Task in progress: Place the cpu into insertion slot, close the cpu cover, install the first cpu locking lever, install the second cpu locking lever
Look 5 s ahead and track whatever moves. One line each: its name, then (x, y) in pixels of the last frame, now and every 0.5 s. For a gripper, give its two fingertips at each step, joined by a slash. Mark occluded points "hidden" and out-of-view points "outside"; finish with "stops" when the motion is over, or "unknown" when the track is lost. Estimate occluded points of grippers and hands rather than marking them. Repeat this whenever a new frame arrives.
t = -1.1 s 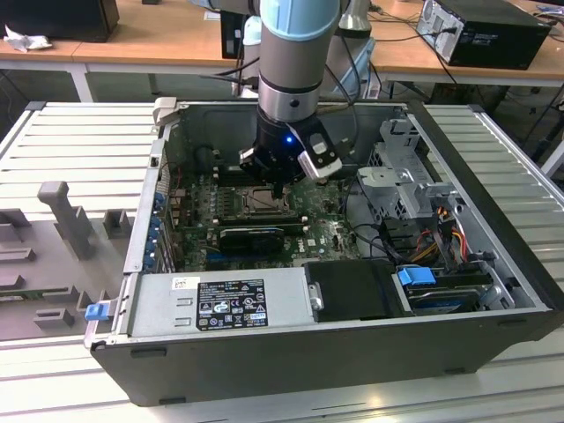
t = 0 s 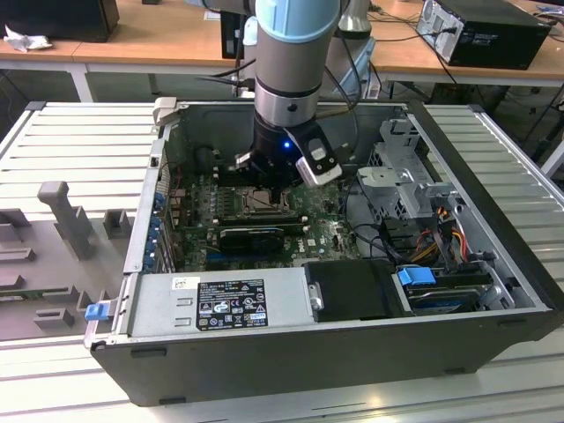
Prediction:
gripper: (274, 201)/(274, 201) (270, 204)/(270, 204) (262, 206)/(262, 206) (259, 210)/(259, 210) (256, 211)/(255, 211) (251, 210)/(250, 210) (248, 211)/(248, 211) (248, 210)/(247, 210) (247, 212)/(247, 212) (244, 215)/(244, 215) (243, 216)/(243, 216)

